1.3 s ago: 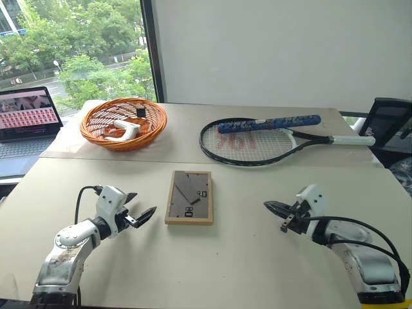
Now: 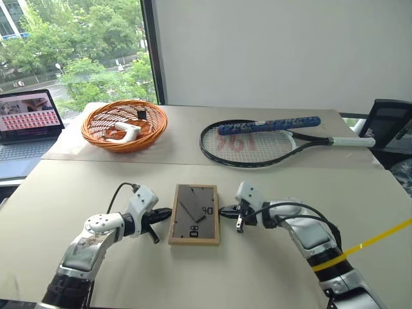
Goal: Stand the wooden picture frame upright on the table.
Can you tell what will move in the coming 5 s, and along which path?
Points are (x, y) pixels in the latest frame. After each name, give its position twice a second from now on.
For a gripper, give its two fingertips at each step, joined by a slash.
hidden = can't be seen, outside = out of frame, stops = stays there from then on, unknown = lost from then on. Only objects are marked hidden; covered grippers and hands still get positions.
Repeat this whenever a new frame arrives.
wooden picture frame: (195, 214) (195, 224) (195, 225) (201, 224) (202, 216) (200, 205) (202, 199) (203, 198) (195, 196) stops
left gripper: (173, 212)/(171, 209) (175, 226)/(172, 226) (177, 236)/(172, 237) (193, 241)/(188, 244) (197, 230)/(191, 234) (192, 218)/(187, 222) (192, 210)/(187, 214) (192, 208)/(187, 212) (184, 207)/(179, 211) (181, 204)/(176, 208) (180, 201)/(175, 206)
right gripper: (218, 212)/(220, 209) (223, 223)/(224, 221) (226, 227)/(228, 224) (225, 230)/(226, 226) (228, 211)/(229, 208) (233, 188)/(236, 186) (221, 185)/(226, 177) (207, 201)/(211, 180) (231, 197)/(235, 172) (237, 189)/(239, 172) (218, 179)/(220, 183)

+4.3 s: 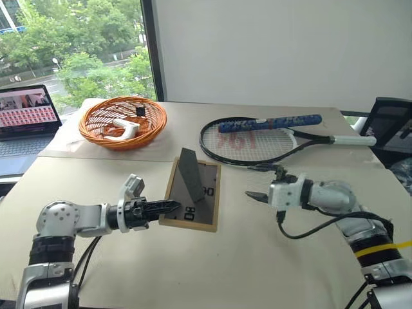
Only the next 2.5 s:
wooden picture frame: (192, 194) (195, 195) (198, 188) (205, 153) (204, 168) (204, 176)
left gripper: (182, 205)/(176, 209) (180, 202)/(176, 207) (174, 199)/(168, 201) (150, 191)/(131, 180) (155, 187)/(135, 174) (158, 189)/(138, 175)
right gripper: (245, 192)/(247, 167) (226, 183)/(228, 178) (210, 175)/(211, 184) (205, 170)/(210, 168) (206, 188)/(213, 183) (211, 203)/(221, 191)

